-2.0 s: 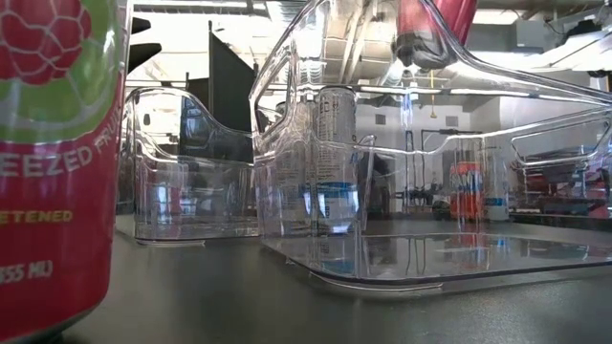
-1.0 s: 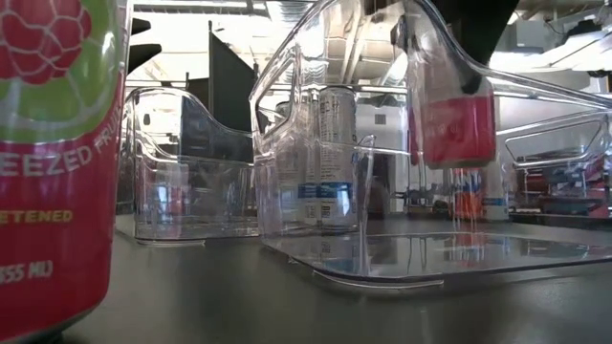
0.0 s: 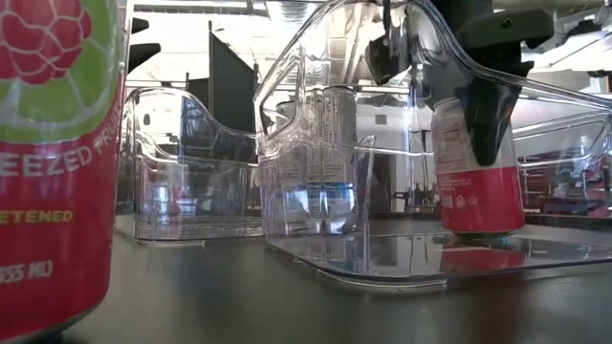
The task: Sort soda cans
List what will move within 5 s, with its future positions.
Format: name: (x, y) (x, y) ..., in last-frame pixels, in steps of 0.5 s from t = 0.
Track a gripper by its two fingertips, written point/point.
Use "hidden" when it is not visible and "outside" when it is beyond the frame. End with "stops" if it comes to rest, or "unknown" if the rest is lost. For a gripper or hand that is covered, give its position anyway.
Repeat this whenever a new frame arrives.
left gripper: (161, 48)/(150, 25) (161, 48)/(150, 25) (161, 50)/(149, 28) (145, 63)/(150, 35) (105, 64)/(122, 38) outside outside outside outside outside outside
right gripper: (486, 165)/(465, 159) (487, 169)/(467, 161) (483, 118)/(460, 117) outside outside outside outside outside outside outside outside

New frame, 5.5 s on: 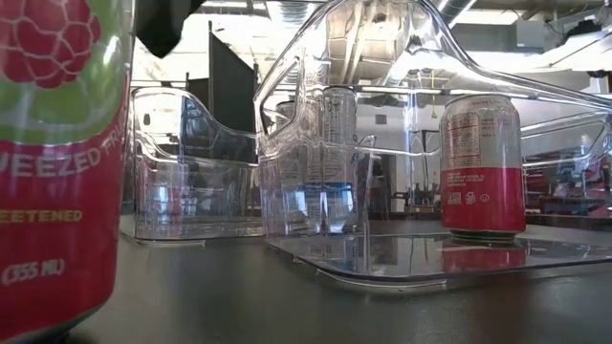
red and white soda can: (482, 167) (482, 167) (482, 167) (482, 167) (482, 167) (482, 167) (485, 167) (491, 167) stops
red and white soda can: (60, 161) (64, 162) (95, 149) (240, 80) (384, 11) (392, 66) (403, 100) (419, 140) (424, 163) stops
left gripper: (113, 57)/(5, 53) (132, 90)/(11, 87) (143, 110)/(14, 107) outside outside (405, 76)/(375, 78) (422, 91)/(381, 85) (438, 104)/(381, 99) (441, 105)/(379, 104) outside outside

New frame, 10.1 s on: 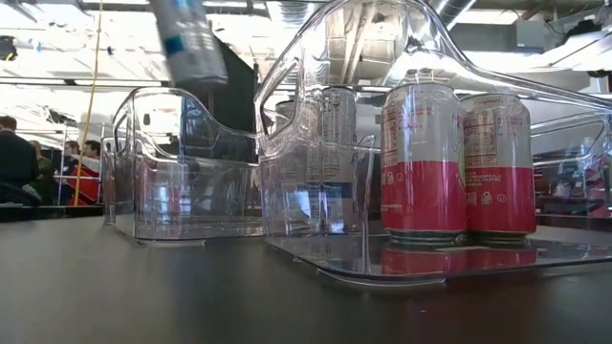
slim white and blue can: (185, 31) (213, 74) (240, 118) (250, 147) (251, 161) stops
left gripper: outside outside (256, 105)/(247, 103) (258, 120)/(249, 116) (262, 136)/(252, 129) (266, 130)/(255, 123) (259, 104)/(250, 99) (262, 75)/(255, 71) (254, 24)/(249, 17) outside outside

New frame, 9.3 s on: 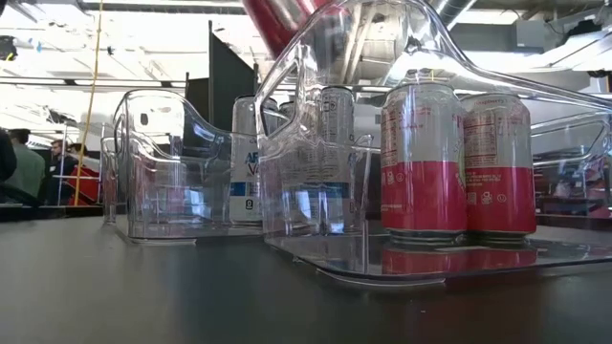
red and white soda can: (494, 167) (494, 167) (493, 167) (492, 168) (491, 168) (504, 170) stops
red and white soda can: (423, 163) (423, 163) (422, 164) (420, 164) (419, 164) (434, 166) stops
red and white soda can: (285, 5) (317, 61) (325, 90) (327, 111) (329, 132) (352, 130) (353, 132) (351, 135) (358, 148) (364, 161) (364, 161)
left gripper: outside (295, 69)/(316, 55) (301, 90)/(320, 78) (310, 116)/(325, 107) (318, 142)/(331, 136) (346, 138)/(352, 132) (351, 135)/(352, 131) (355, 131)/(348, 129) (354, 128)/(341, 124) (354, 125)/(335, 119) (351, 114)/(328, 109)

